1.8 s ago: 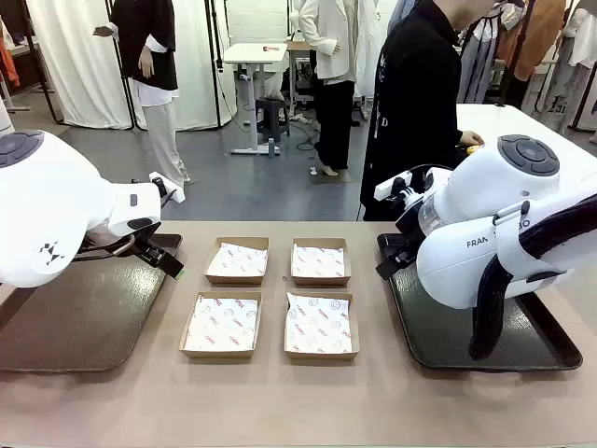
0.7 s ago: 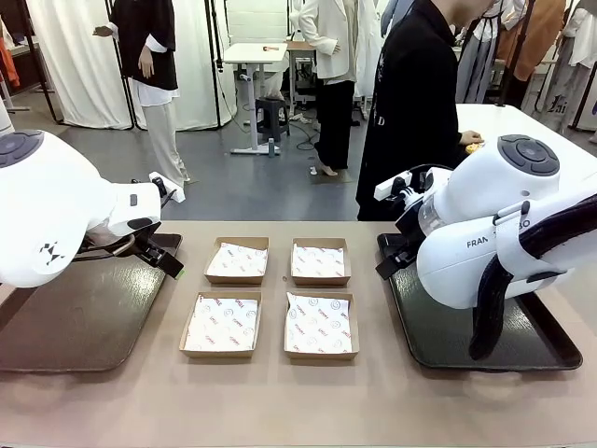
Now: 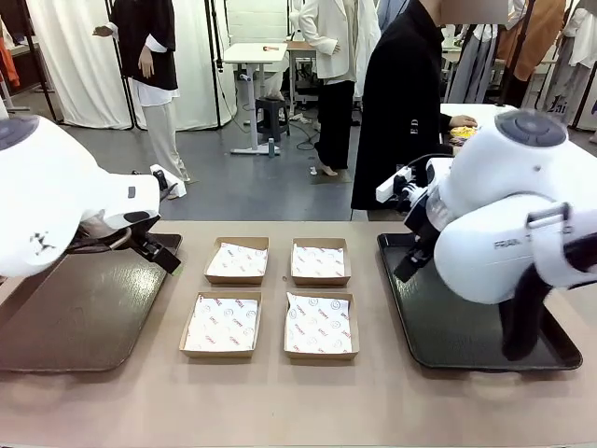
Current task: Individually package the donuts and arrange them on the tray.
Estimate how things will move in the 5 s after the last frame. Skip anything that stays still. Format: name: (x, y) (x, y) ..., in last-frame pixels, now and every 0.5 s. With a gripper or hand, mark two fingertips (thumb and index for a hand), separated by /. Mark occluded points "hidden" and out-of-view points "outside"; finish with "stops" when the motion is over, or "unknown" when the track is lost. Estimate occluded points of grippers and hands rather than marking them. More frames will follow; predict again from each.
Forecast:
black serving tray: (463, 149) (452, 152) (442, 155) (382, 159) (330, 164) (312, 172) (303, 181) (282, 186) (273, 192) (274, 189) (283, 184)
chocolate donut: hidden hidden (468, 148) (410, 157) (354, 165) (337, 175) (330, 185) (312, 189) (303, 194) (304, 191) (312, 187)
red glazed donut: hidden hidden (439, 153) (373, 157) (309, 161) (289, 169) (279, 177) (257, 187) (247, 193) (248, 190) (258, 184)
yellow glazed donut: (465, 134) (452, 137) (439, 140) (395, 146) (353, 152) (339, 160) (333, 168) (310, 170) (301, 175) (302, 172) (311, 168)
purple sprinkled donut: (462, 144) (437, 143) (411, 142) (358, 144) (311, 147) (294, 153) (285, 161) (258, 166) (250, 172) (250, 170) (261, 164)
hand on the left: outside outside (399, 152)/(393, 159) (335, 152)/(329, 158) (277, 152)/(270, 156) (255, 158)/(248, 162) (243, 166)/(236, 170) (215, 176)/(208, 182) (205, 183)/(199, 187) (206, 180)/(200, 185) (217, 174)/(211, 179)
hand on the right: (466, 126)/(477, 124) (465, 132)/(476, 132) (464, 138)/(475, 139) (426, 148)/(432, 153) (391, 158)/(390, 166) (378, 168)/(379, 176) (370, 177)/(375, 186) (350, 173)/(354, 181) (344, 178)/(348, 186) (343, 175)/(348, 184) (350, 174)/(355, 180)
robot's left gripper: (177, 271)/(147, 249) (135, 271)/(109, 243) (135, 273)/(109, 244) (142, 239)/(124, 242) (30, 189)/(41, 236) outside/(5, 270) (7, 234)/(13, 281) stops
robot's right gripper: (427, 249)/(399, 276) (506, 253)/(474, 286) (504, 254)/(472, 288) (497, 263)/(471, 266) (550, 281)/(560, 249) (592, 325)/outside (591, 315)/outside (588, 312)/outside stops

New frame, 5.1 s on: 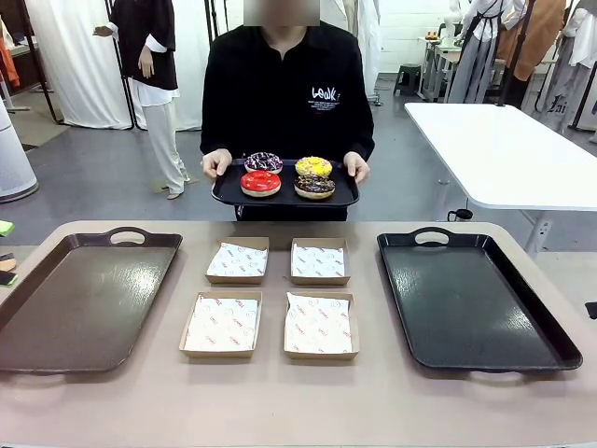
black serving tray: (285, 183) (289, 179) (292, 178) stops
red glazed donut: (260, 183) (264, 179) (267, 178) stops
purple sprinkled donut: (263, 163) (268, 161) (270, 160) stops
hand on the left: (220, 173)/(214, 177) (225, 170)/(219, 174) (228, 168)/(222, 172) stops
robot's right gripper: (590, 312)/outside (590, 312)/outside (571, 284)/(574, 243) (487, 257)/(452, 221) (434, 286)/(389, 266) (416, 297)/(368, 283) (420, 294)/(372, 279) (413, 298)/(365, 284) (383, 301)/(336, 296) (375, 312)/(330, 313) (366, 319)/(340, 320)

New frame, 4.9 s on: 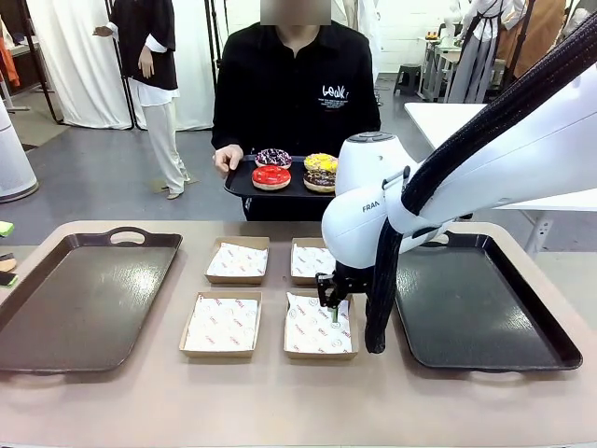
chocolate donut: (322, 181) (322, 182) (323, 182) hidden hidden hidden hidden hidden (334, 171) (333, 177) (333, 181)
red glazed donut: (271, 177) (271, 178) (271, 179) (271, 178) (271, 177) (271, 177) (270, 177) (272, 182) (273, 183) (273, 186) (269, 189)
paper-lined cardboard box: (321, 325) (321, 325) (322, 325) (332, 251) (339, 191) (336, 182) stops
hand on the left: (232, 168)/(227, 172) (232, 169)/(227, 172) (233, 169)/(228, 172) (233, 167)/(227, 171) (238, 162)/(230, 169) (261, 147)/(248, 162) (306, 160)/(317, 158) (315, 163)/(334, 157) (327, 163)/(347, 166) (325, 148)/(325, 158) (260, 158)/(253, 174)
robot's right gripper: (357, 319)/(345, 320) (357, 321)/(349, 321) (352, 317)/(351, 317) (365, 238)/(364, 238) (374, 176)/(374, 176) (369, 173)/(369, 173) stops

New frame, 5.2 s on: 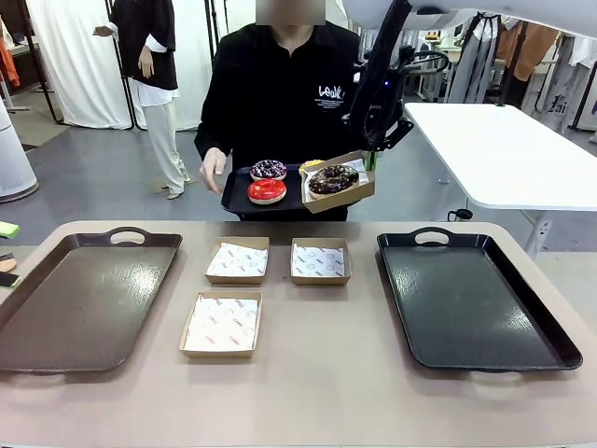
black serving tray: (293, 189) (278, 187) (277, 185) (285, 183) (294, 181) (300, 178) stops
chocolate donut: (333, 181) (411, 203) (442, 225) (441, 248) (440, 271) (441, 273) (445, 288) (454, 319) (448, 317) stops
red glazed donut: (267, 191) (252, 189) (251, 186) (260, 184) (269, 182) (274, 178) stops
yellow glazed donut: (315, 169) (304, 170) (304, 170) (312, 168) (319, 166) (324, 164) stops
purple sprinkled donut: (268, 171) (255, 169) (255, 168) (263, 166) (271, 164) (276, 161) stops
paper-lined cardboard box: (338, 181) (417, 200) (448, 222) (448, 244) (447, 267) (447, 269) (452, 283) (461, 315) (456, 313) stops
hand on the left: (220, 173)/(216, 190) (210, 177)/(204, 186) (210, 178)/(205, 183) (219, 176)/(214, 181) (228, 174)/(223, 179) (234, 170)/(229, 176) stops
hand on the right: outside (336, 178)/(342, 182) (341, 177)/(347, 181) (348, 175)/(355, 179) (356, 174)/(363, 177) (360, 172)/(367, 175) stops
robot's left gripper: (15, 237)/(17, 283) (71, 207)/(37, 247) (136, 215)/(83, 235) (169, 252)/(117, 259) (184, 262)/(134, 269) (181, 264)/(130, 272) (199, 275)/(147, 283) (199, 284)/(148, 292) (206, 300)/(155, 308) (215, 310)/(167, 317) (210, 318)/(175, 319)
robot's right gripper: (372, 169)/(371, 169) (455, 177)/(455, 177) (487, 226)/(487, 226) (480, 252)/(479, 251) (478, 259)/(477, 259) (478, 259)/(477, 258) (484, 275)/(484, 275) (493, 305)/(493, 305) (486, 302)/(486, 302) (483, 304)/(483, 304) (490, 304)/(477, 302)

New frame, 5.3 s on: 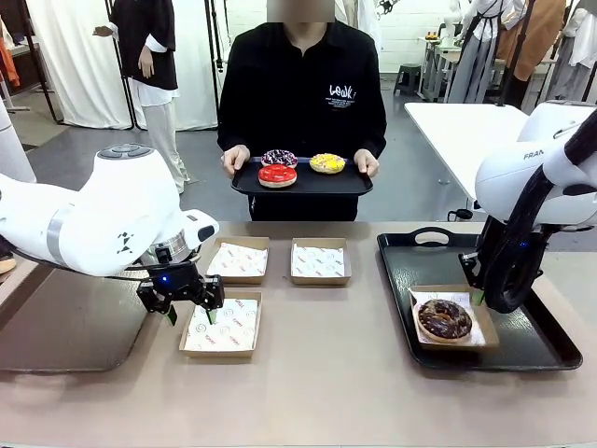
red glazed donut: (277, 175) (276, 175) (278, 175) (276, 177) (275, 178) (274, 178) (272, 174) (271, 171) (258, 178) (243, 196) (237, 212)
paper-lined cardboard box: (222, 325) (222, 325) (222, 324) (228, 280) (229, 239) (228, 207) stops
hand on the left: (237, 168)/(232, 174) (237, 168)/(231, 174) (238, 168)/(232, 174) (237, 169)/(231, 174) (236, 170)/(229, 176) (240, 170)/(233, 177) (261, 164)/(260, 174) (283, 159)/(286, 172) (275, 164)/(276, 178) (265, 184)/(259, 200) (266, 166)/(257, 174)
robot's left gripper: (203, 323)/(189, 324) (198, 325)/(192, 326) (194, 325)/(193, 325) (197, 295)/(196, 295) (197, 223)/(197, 223) (197, 200)/(197, 200) stops
robot's right gripper: (506, 303)/(464, 297) (501, 304)/(466, 298) (508, 300)/(460, 291) (517, 266)/(479, 239) outside/(594, 192) outside outside stops

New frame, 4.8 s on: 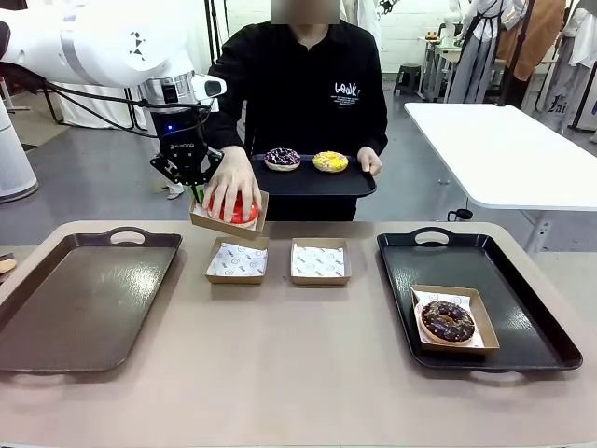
black serving tray: (306, 175) (302, 178) (293, 180) (286, 181) (290, 180) (297, 175) stops
red glazed donut: (233, 210) (237, 212) (225, 204) (182, 205) (127, 240) (87, 284) (75, 295) (75, 294) (72, 293) (67, 290) (72, 297)
yellow glazed donut: (330, 161) (326, 164) (318, 166) (312, 167) (317, 166) (324, 163) stops
purple sprinkled donut: (283, 159) (277, 161) (269, 163) (264, 164) (268, 163) (276, 159) (279, 158) stops
paper-lined cardboard box: (229, 209) (229, 209) (217, 201) (172, 202) (114, 236) (73, 279) (62, 290) (62, 289) (59, 286) (54, 281) (59, 289)
hand on the left: (259, 202)/(246, 218) (242, 166)/(236, 176) (223, 168)/(217, 176) (220, 172)/(214, 178) (225, 172)/(219, 178) (233, 167)/(227, 174) (236, 165)/(230, 172) stops
hand on the right: (366, 170)/(373, 174) (362, 172)/(369, 176) (354, 174)/(361, 177) (349, 175)/(356, 178) (353, 174)/(360, 178) (359, 171)/(366, 175) (362, 170)/(368, 174) (361, 170)/(368, 174) (359, 169)/(366, 173) (358, 168)/(365, 172) outside
robot's left gripper: (199, 200)/(199, 200) (199, 200)/(199, 200) (198, 199)/(197, 199) (142, 187)/(141, 187) (73, 236)/(73, 236) (34, 275)/(34, 275) (24, 282)/(24, 282) (25, 282)/(24, 282) (19, 284)/(19, 284) (18, 276)/(18, 276) (29, 288)/(29, 288)
robot's right gripper: outside outside outside (552, 174)/(534, 128) (461, 186)/(426, 159) (419, 221)/(381, 203) (421, 221)/(384, 202) (421, 221)/(384, 202) (409, 220)/(370, 207) (379, 229)/(341, 222) (368, 245)/(331, 240)

